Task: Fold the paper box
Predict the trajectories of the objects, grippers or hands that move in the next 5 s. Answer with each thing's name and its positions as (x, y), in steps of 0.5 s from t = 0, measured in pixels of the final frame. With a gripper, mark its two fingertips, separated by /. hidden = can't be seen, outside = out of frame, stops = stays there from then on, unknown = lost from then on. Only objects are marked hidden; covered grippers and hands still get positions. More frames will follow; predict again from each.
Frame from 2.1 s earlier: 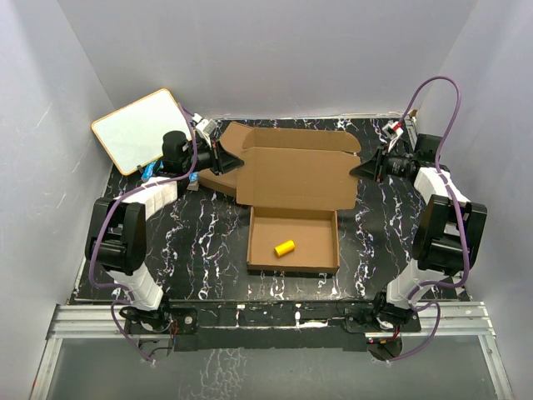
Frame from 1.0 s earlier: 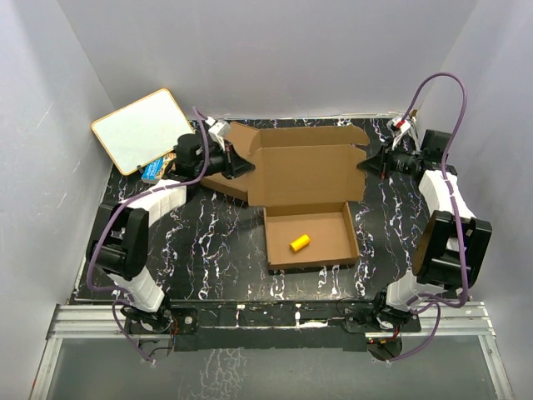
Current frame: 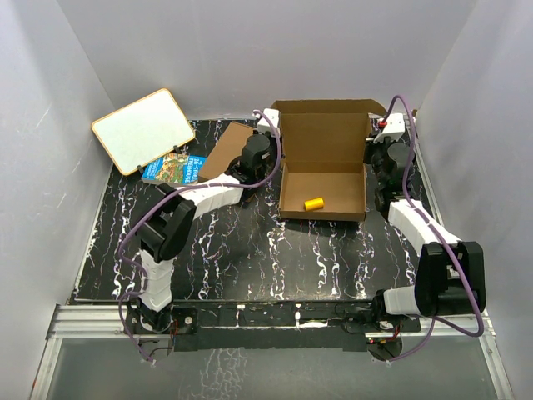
brown cardboard box with flapped lid: (324, 158) (325, 166) (325, 173) (323, 180) (322, 188) (321, 192) (321, 194) stops
small yellow cylinder: (314, 204) (304, 183) (299, 177) (299, 177) (299, 177) (298, 177) stops
robot's left gripper: (281, 134)/(283, 134) (289, 139)/(291, 140) (287, 148)/(288, 148) (286, 159)/(287, 159) (285, 167)/(286, 167) (283, 175)/(286, 176) (272, 183)/(287, 187) (248, 168)/(269, 180) (276, 133)/(286, 135) (285, 155)/(293, 154) (285, 161)/(294, 160)
robot's right gripper: (367, 136)/(368, 136) (370, 148)/(371, 148) (369, 156)/(371, 157) (368, 166)/(370, 166) (367, 176)/(369, 176) (367, 185)/(368, 185) (366, 187)/(367, 186) (364, 187)/(366, 186) (363, 187)/(364, 187) (362, 188)/(364, 187) (360, 198)/(371, 194)

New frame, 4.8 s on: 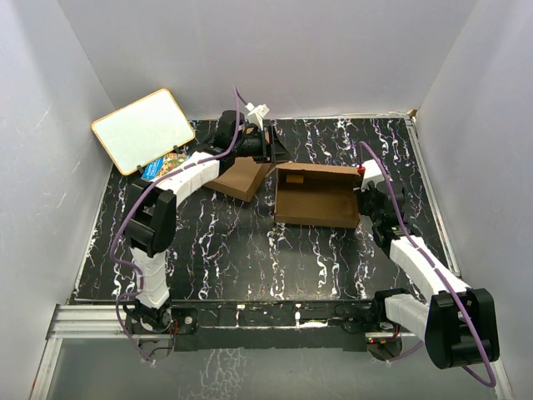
robot's left gripper: (286, 159)/(294, 158) (284, 163)/(292, 162) (284, 163)/(293, 162) (283, 166)/(292, 165) (283, 166)/(292, 165) (283, 175)/(292, 174) (280, 193)/(288, 192) (279, 186)/(288, 186) (256, 201)/(272, 202) (258, 205)/(272, 202) (257, 211)/(272, 204)
robot's right gripper: (361, 194)/(367, 193) (357, 214)/(374, 203) (345, 239)/(355, 213) (329, 200)/(333, 185) (340, 169)/(344, 167) (339, 186)/(343, 184) (339, 206)/(343, 204) (341, 197)/(347, 194) (353, 201)/(366, 202) (356, 204)/(362, 208) (357, 206)/(359, 208)

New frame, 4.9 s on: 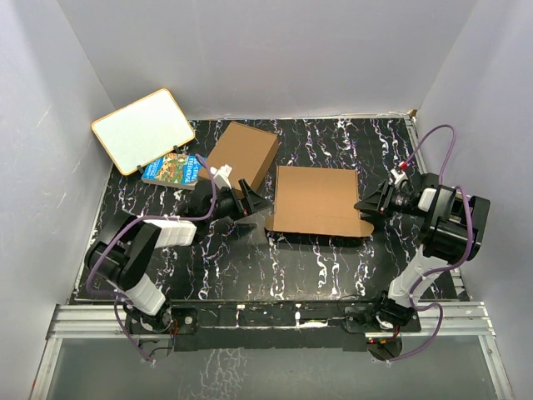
brown cardboard box with flapped lid: (318, 203) (321, 205) (323, 205) (324, 204) (325, 202) (326, 189) (321, 172) (317, 166) stops
robot's left gripper: (257, 210)/(272, 203) (266, 217)/(280, 207) (273, 217)/(287, 205) (281, 213)/(290, 202) (282, 210)/(289, 202) (285, 200)/(292, 189) (280, 183)/(287, 168) (281, 181)/(286, 164) (283, 178)/(288, 161) stops
robot's right gripper: (356, 206)/(358, 208) (361, 206)/(363, 209) (363, 207)/(364, 209) (364, 207)/(365, 209) (364, 206)/(368, 211) (377, 182)/(393, 176) (342, 196)/(352, 164) (327, 190)/(331, 159) (324, 194)/(325, 165) (325, 184)/(326, 163) (325, 182)/(327, 164)

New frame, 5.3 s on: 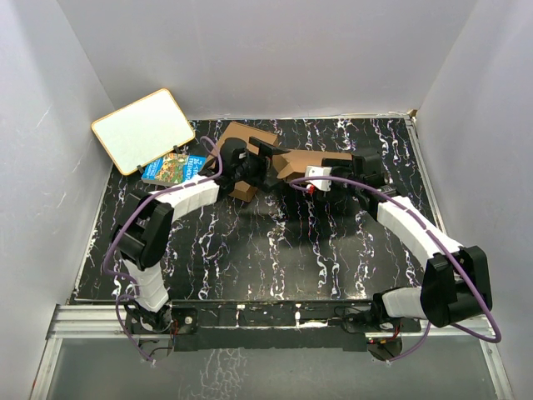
brown cardboard box with flapped lid: (318, 168) (316, 160) (316, 154) (322, 169) (314, 197) (310, 210) (313, 215) (314, 217) (311, 216) stops
robot's left gripper: (284, 178)/(288, 151) (265, 170)/(267, 142) (236, 170)/(248, 154) (236, 190)/(251, 183) (246, 201)/(261, 193) (247, 204)/(263, 196) (242, 203)/(260, 196) (252, 201)/(269, 197) (266, 210)/(282, 208) (280, 184)/(294, 185) (263, 174)/(279, 180)
robot's right gripper: (324, 185)/(327, 166) (322, 180)/(327, 161) (314, 163)/(324, 146) (335, 164)/(344, 160) (327, 188)/(329, 194) (323, 197)/(328, 210) (331, 200)/(348, 208) (347, 200)/(351, 199) (334, 221)/(335, 219) (330, 223)/(332, 221) (331, 227)/(336, 215)

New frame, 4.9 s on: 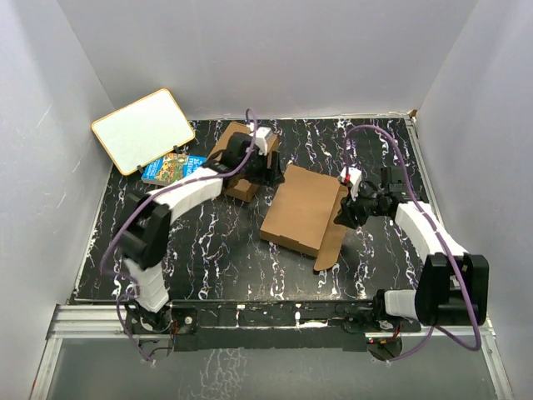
robot's left gripper: (268, 177)/(285, 180) (245, 188)/(266, 200) (247, 194)/(265, 202) (248, 197)/(266, 204) (247, 203)/(266, 208) (249, 207)/(268, 211) (253, 210)/(272, 215) (256, 209)/(276, 215) (257, 208)/(277, 214) (258, 209)/(278, 215) (261, 211)/(282, 218)
robot's right gripper: (333, 220)/(337, 214) (332, 256)/(331, 234) (338, 271)/(332, 246) (333, 281)/(327, 264) (324, 274)/(320, 264) (321, 264)/(320, 260) (322, 261)/(322, 257) (322, 258)/(322, 252) (322, 260)/(322, 257) (324, 256)/(324, 254) (325, 256)/(325, 255)

